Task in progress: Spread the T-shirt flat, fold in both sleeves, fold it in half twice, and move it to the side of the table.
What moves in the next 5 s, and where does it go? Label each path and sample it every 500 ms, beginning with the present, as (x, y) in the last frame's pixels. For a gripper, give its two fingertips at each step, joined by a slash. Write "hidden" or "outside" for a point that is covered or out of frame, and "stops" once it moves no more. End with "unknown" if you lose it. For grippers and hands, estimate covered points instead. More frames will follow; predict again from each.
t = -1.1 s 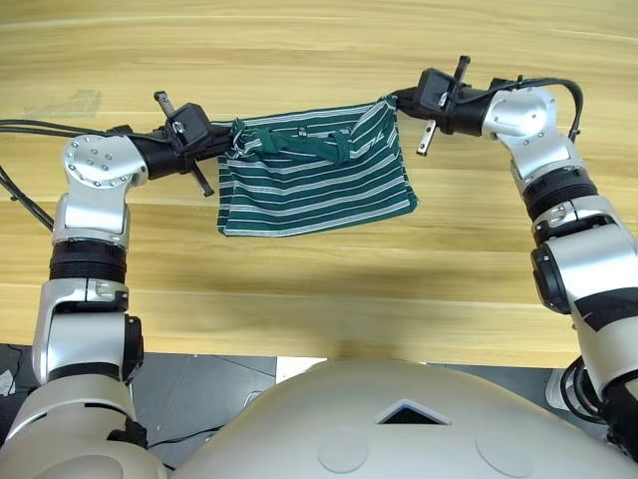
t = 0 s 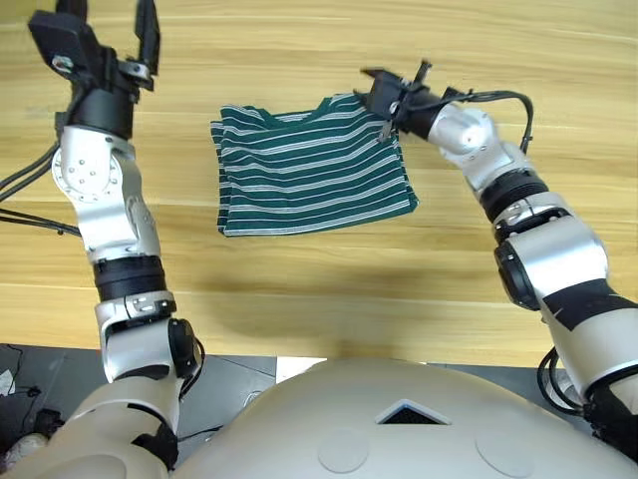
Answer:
green striped T-shirt: (314, 168) (358, 150) (374, 192) (369, 208) (365, 216) (338, 234) (334, 230) (338, 225) stops
left gripper: (74, 0)/(146, 0) (154, 7)/(216, 34) (173, 8)/(233, 43) (182, 2)/(245, 35) (196, 4)/(258, 40) (207, 9)/(268, 47) (174, 14)/(243, 61) (200, 116)/(246, 137) (268, 274)/(273, 248) (288, 299)/(297, 274) (298, 299)/(302, 278)
right gripper: (360, 70)/(353, 92) (409, 97)/(408, 109) (431, 210)/(430, 198) (362, 264)/(362, 245) (358, 278)/(355, 262) (324, 292)/(320, 280) (363, 180)/(357, 199) (417, 169)/(411, 180) (456, 243)/(450, 220) (425, 268)/(420, 246) (409, 287)/(405, 262)

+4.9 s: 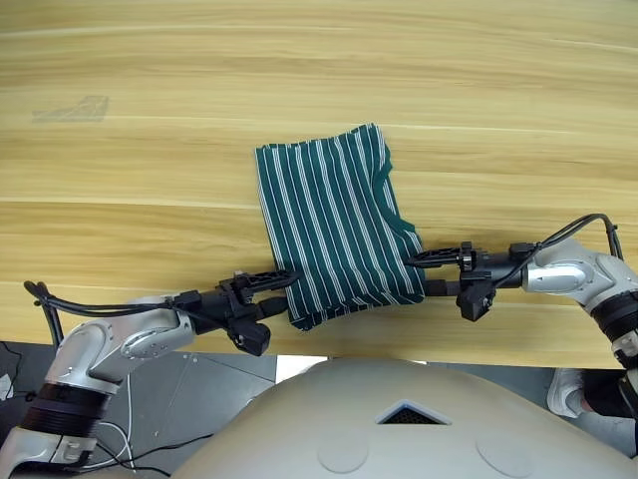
green striped T-shirt: (338, 225) (338, 225) (339, 225) (324, 234) (322, 226) (320, 219) (317, 211) (314, 205) (314, 205) (534, 138) (602, 165)
left gripper: (298, 299)/(303, 275) (297, 298)/(298, 290) (296, 294)/(298, 288) (270, 296)/(269, 291) (267, 252)/(266, 247) (264, 209)/(262, 203) (220, 178)/(234, 171) (144, 121)/(191, 129) (29, 42)/(105, 30) (68, 31)/(146, 27) (150, 52)/(219, 56)
right gripper: (409, 288)/(404, 261) (411, 281)/(409, 266) (413, 278)/(412, 273) (418, 268)/(417, 263) (392, 214)/(392, 215) (366, 160)/(368, 166) (377, 130)/(374, 143) (410, 83)/(397, 98) (307, 176)/(308, 193) (541, 128)/(538, 136) (616, 174)/(612, 182)

